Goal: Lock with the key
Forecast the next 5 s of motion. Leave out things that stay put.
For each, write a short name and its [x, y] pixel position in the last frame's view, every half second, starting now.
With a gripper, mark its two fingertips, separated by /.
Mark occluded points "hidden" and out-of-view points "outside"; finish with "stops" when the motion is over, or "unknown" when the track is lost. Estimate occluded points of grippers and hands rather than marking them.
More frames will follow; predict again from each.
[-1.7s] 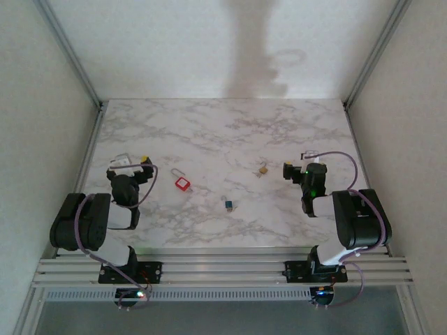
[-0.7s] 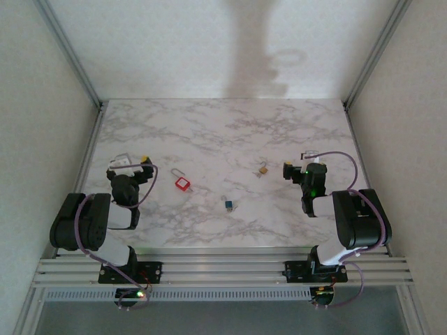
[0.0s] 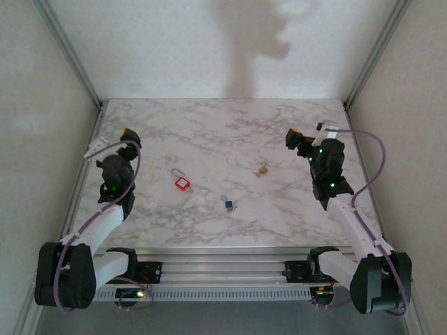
robot's left gripper: [107, 147]/[124, 130] [124, 166]/[134, 146] [129, 177]/[142, 156] [108, 168]/[125, 147] [104, 172]/[120, 151] [101, 173]/[118, 152] [101, 173]/[117, 152] [101, 173]/[117, 152] [101, 173]/[118, 152] [108, 173]/[124, 153] [137, 170]/[148, 154]
robot's right gripper: [294, 129]/[318, 134] [261, 149]/[283, 152] [217, 184]/[238, 174] [187, 192]/[204, 177] [177, 189]/[191, 175] [177, 188]/[189, 175] [179, 188]/[188, 178] [180, 188]/[187, 180] [181, 187]/[186, 181] [185, 188]/[190, 182] [197, 191]/[203, 185]

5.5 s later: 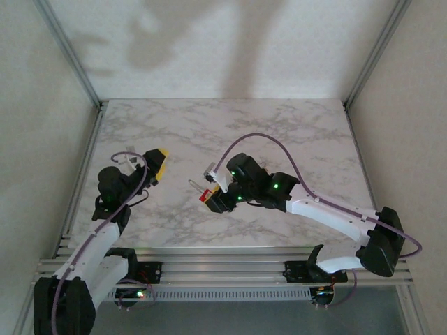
robot's left gripper: [164, 164]/[167, 152] [189, 172]/[192, 163] [200, 179]/[204, 173] [201, 181]/[203, 178] [200, 185]/[202, 184] [199, 188]/[201, 188] [200, 187]/[200, 187] [201, 186]/[201, 186] [200, 187]/[200, 187] [203, 188]/[203, 188] [206, 190]/[206, 190]

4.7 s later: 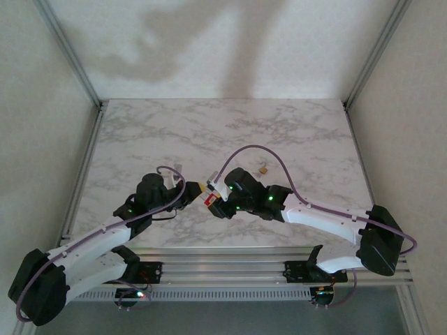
red padlock: [207, 198] [211, 199] [214, 202] [218, 204] [218, 203] [219, 199] [217, 189] [217, 188] [216, 189] [214, 191] [213, 192]
robot's left gripper: [204, 188]/[204, 188] [208, 191]/[208, 191] [210, 193]/[210, 193] [215, 196]/[215, 196] [216, 195]/[216, 195] [216, 196]/[218, 195] [204, 192]/[212, 188] [199, 189]/[209, 183] [206, 197]/[216, 191] [212, 197]/[220, 192] [216, 195]/[220, 192]
robot's right gripper: [210, 205]/[216, 198] [213, 207]/[219, 200] [215, 209]/[220, 202] [220, 211]/[225, 204] [220, 210]/[225, 204] [219, 207]/[224, 200] [217, 198]/[223, 192] [216, 197]/[222, 191] [216, 197]/[222, 191] [214, 201]/[219, 195] [213, 202]/[218, 195]

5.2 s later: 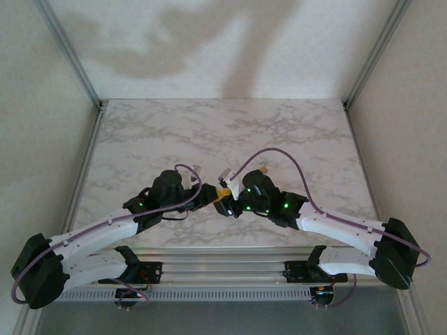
red padlock: [213, 192] [212, 192] [212, 193] [211, 193] [204, 193] [198, 191] [196, 185] [196, 181] stops
silver key: hidden hidden hidden hidden hidden [210, 195] [208, 187] [209, 183] stops
robot's left gripper: [217, 195]/[220, 193] [218, 196]/[221, 195] [217, 196]/[220, 195] [214, 195]/[216, 194] [201, 194]/[203, 192] [199, 188]/[200, 186] [195, 181]/[195, 179] [198, 179]/[197, 176] stops
robot's right gripper: [214, 202]/[219, 196] [214, 203]/[220, 197] [214, 203]/[220, 197] [213, 204]/[221, 193] [212, 203]/[227, 183] [222, 178]/[241, 171] [230, 166]/[241, 179] [219, 170]/[228, 184] [214, 176]/[220, 186] [213, 176]/[217, 183] [211, 178]/[214, 183]

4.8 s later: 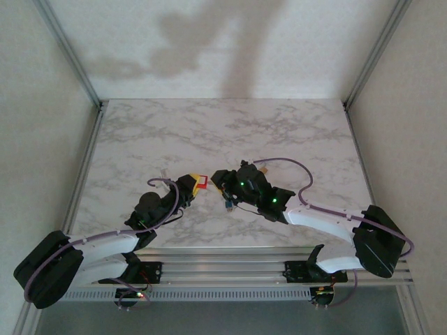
robot's right gripper: [211, 178]/[215, 183] [211, 178]/[214, 182] [211, 179]/[213, 182] [210, 178]/[211, 180] [208, 178]/[210, 179] [207, 178]/[208, 179] [208, 179]/[209, 180] [208, 179]/[209, 179] [208, 180]/[208, 181] [207, 182]/[208, 183] [208, 186]/[208, 186]

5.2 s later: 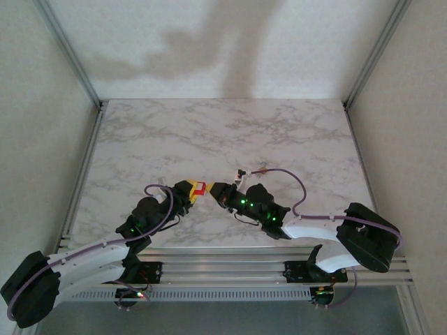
red padlock: [196, 188] [197, 189] [198, 191] [198, 191] [197, 191] [192, 188] [187, 185] [184, 182] stops
silver key: [209, 189] [210, 191] [211, 193] [212, 193] [212, 193] [208, 189] [204, 184] [201, 181] [198, 180] [196, 179] [196, 177]
robot's left gripper: [195, 185]/[195, 181] [196, 186]/[195, 182] [197, 188]/[196, 184] [197, 188]/[197, 184] [197, 188]/[196, 184] [181, 180]/[180, 177] stops
robot's right gripper: [208, 187]/[208, 187] [209, 189]/[209, 189] [211, 192]/[211, 192] [213, 193]/[213, 193] [214, 193]/[214, 193] [219, 193]/[219, 193] [205, 178]/[211, 184] [199, 179]/[204, 184] [195, 177]/[200, 181] [194, 176]/[197, 179] [194, 173]/[196, 175]

